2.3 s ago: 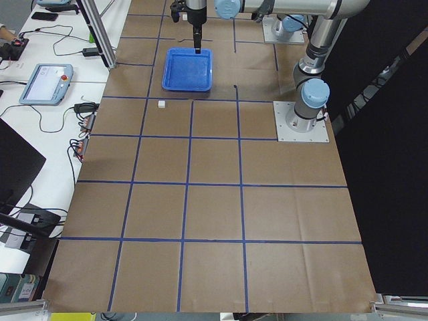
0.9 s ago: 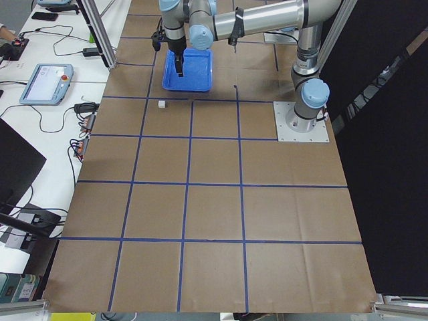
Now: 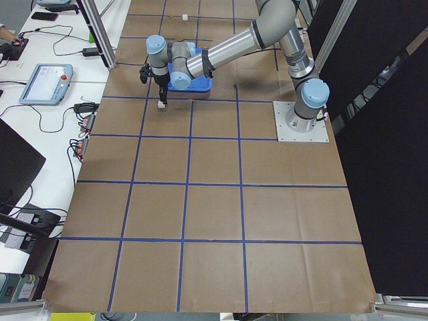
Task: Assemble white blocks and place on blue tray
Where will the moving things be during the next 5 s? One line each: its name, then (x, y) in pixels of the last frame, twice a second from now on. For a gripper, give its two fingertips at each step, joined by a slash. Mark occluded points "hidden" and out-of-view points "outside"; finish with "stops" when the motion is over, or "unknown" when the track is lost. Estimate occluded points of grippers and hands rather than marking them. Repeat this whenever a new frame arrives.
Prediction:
small white block: (162, 104) (161, 104) (161, 103) (163, 99) (173, 82) (182, 68) (187, 68) (189, 71) stops
small white block: (185, 17) (185, 17) (185, 17) (185, 17) hidden hidden hidden hidden (191, 8) hidden hidden
robot's left gripper: (166, 104)/(167, 92) (164, 109)/(165, 97) (163, 107)/(164, 101) (162, 104)/(163, 99) (170, 84)/(174, 81) (180, 71)/(186, 70) (185, 72)/(191, 72) (187, 75)/(193, 75) (185, 74)/(195, 74) (181, 61)/(197, 61) (190, 42)/(208, 40)
robot's right gripper: outside (190, 9)/(177, 7) (191, 14)/(179, 13) (193, 16)/(181, 16) (191, 19)/(183, 18) (189, 18)/(184, 18) (189, 11)/(184, 11) (194, 9)/(188, 9) (195, 10)/(189, 10) (195, 13)/(190, 13) (192, 23)/(186, 23)

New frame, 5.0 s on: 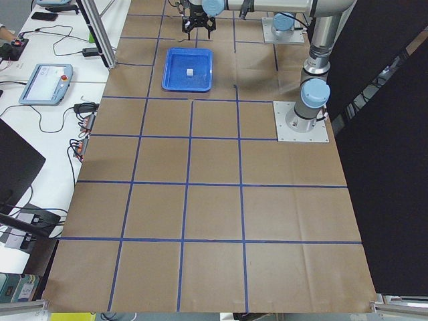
small white block: hidden hidden (184, 58) (186, 61) (189, 64) (191, 68) stops
robot's left gripper: (190, 41)/(208, 39) (197, 35)/(211, 27) (201, 38)/(205, 25) (200, 40)/(201, 27) (199, 41)/(200, 27) (199, 40)/(200, 27) (202, 40)/(203, 27) stops
robot's right gripper: (191, 24)/(186, 24) (186, 40)/(181, 40) (188, 58)/(182, 58) (192, 66)/(187, 65) (195, 69)/(189, 69) (195, 70)/(189, 69) (194, 70)/(189, 69) (195, 70)/(188, 69) (196, 69)/(187, 68) (195, 65)/(181, 63) (195, 54)/(182, 51)

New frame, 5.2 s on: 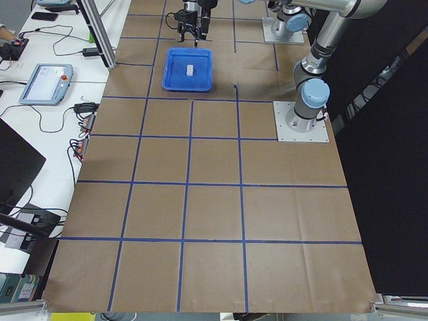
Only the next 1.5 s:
robot's right gripper: (196, 48)/(184, 44) (200, 28)/(193, 22) (206, 5)/outside outside

